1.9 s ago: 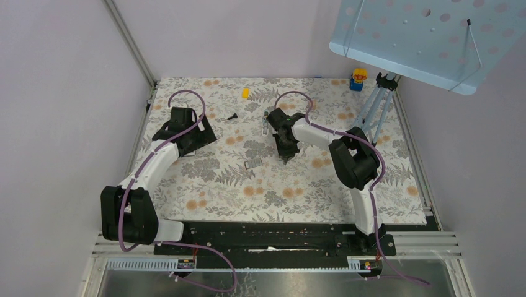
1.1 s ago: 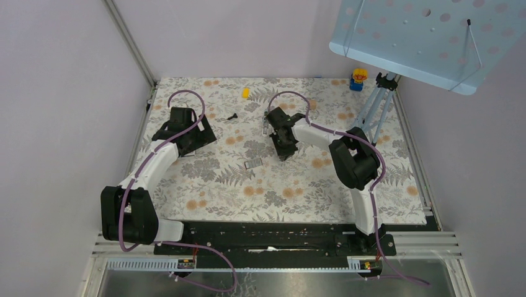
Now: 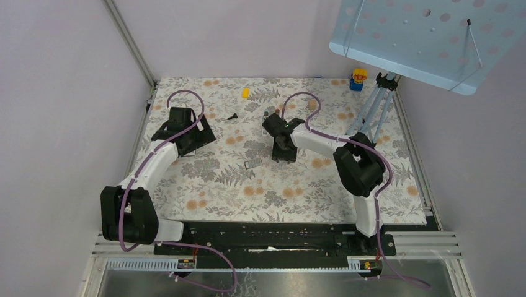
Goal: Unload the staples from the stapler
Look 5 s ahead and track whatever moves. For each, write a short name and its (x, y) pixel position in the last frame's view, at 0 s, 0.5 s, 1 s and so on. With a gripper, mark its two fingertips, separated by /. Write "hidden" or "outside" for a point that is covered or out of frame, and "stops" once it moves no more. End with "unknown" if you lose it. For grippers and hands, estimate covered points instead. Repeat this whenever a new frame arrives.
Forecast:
robot's right gripper: (279, 161)/(288, 162) (282, 164)/(286, 164) (280, 161)/(282, 161) (255, 156)/(257, 156) (251, 161)/(253, 161) (251, 162)/(254, 162) (250, 161)/(254, 161) (269, 136)/(274, 135) (325, 139)/(339, 143) (341, 130)/(357, 137) (340, 131)/(356, 138)

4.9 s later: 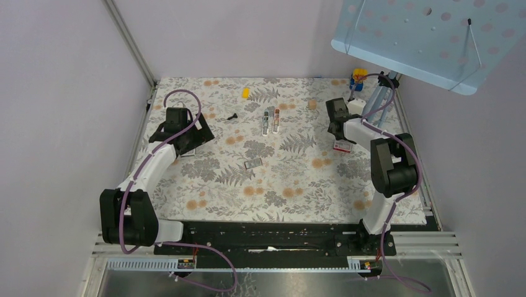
red and white staple box: (342, 147) (342, 148) (339, 151) (322, 153) (305, 157) (296, 158) (290, 159) stops
robot's left gripper: (193, 147)/(213, 136) (193, 147)/(213, 136) (193, 147)/(213, 137) (193, 147)/(213, 137) (193, 147)/(213, 137) (193, 147)/(213, 137) (193, 147)/(213, 137) (216, 154)/(236, 147) (229, 145)/(246, 154) (235, 149)/(244, 167) (241, 156)/(247, 174)
robot's right gripper: (340, 131)/(356, 138) (341, 140)/(356, 147) (336, 144)/(351, 151) (323, 145)/(338, 151) (300, 151)/(316, 156) (286, 159)/(303, 163) (294, 140)/(311, 143) (299, 147)/(315, 148) (302, 153)/(317, 155) stops

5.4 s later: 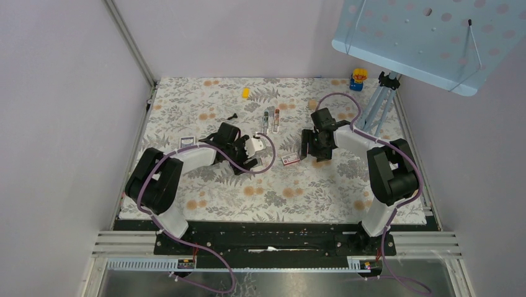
grey inner tray of staples: (253, 163) (254, 163) (256, 163) (258, 163) (259, 163) (259, 162) (261, 162) (266, 162) (271, 161) (275, 161) (277, 161)
robot's left gripper: (245, 155)/(250, 170) (248, 160)/(251, 170) (251, 162)/(253, 171) (256, 164)/(257, 172) (254, 160)/(255, 173) (252, 161)/(254, 173) (255, 164)/(255, 171) (260, 164)/(260, 171) (262, 163)/(263, 170) (265, 163)/(266, 170) (266, 162)/(267, 169)
robot's right gripper: (302, 158)/(317, 160) (304, 156)/(318, 158) (308, 153)/(317, 154) (306, 156)/(313, 157) (305, 156)/(312, 157) (305, 156)/(312, 157) (305, 156)/(312, 157) (307, 157)/(313, 158) (302, 158)/(309, 158) (300, 158)/(307, 158) (297, 158)/(304, 158)

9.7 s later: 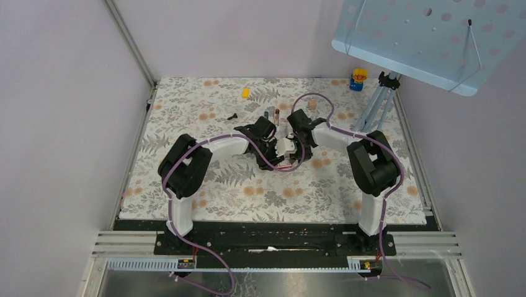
robot's left gripper: (272, 163)/(273, 170) (270, 161)/(273, 175) (256, 131)/(268, 150) (188, 107)/(213, 104) (209, 125)/(214, 123) (250, 160)/(250, 160) (261, 170)/(261, 170) (265, 169)/(265, 169) (268, 168)/(268, 168) stops
robot's right gripper: (291, 163)/(298, 162) (296, 162)/(303, 162) (305, 148)/(318, 150) (311, 144)/(332, 147) (305, 148)/(323, 151) (306, 157)/(309, 157) (298, 166)/(298, 166) (295, 166)/(295, 166) (294, 168)/(294, 168) stops

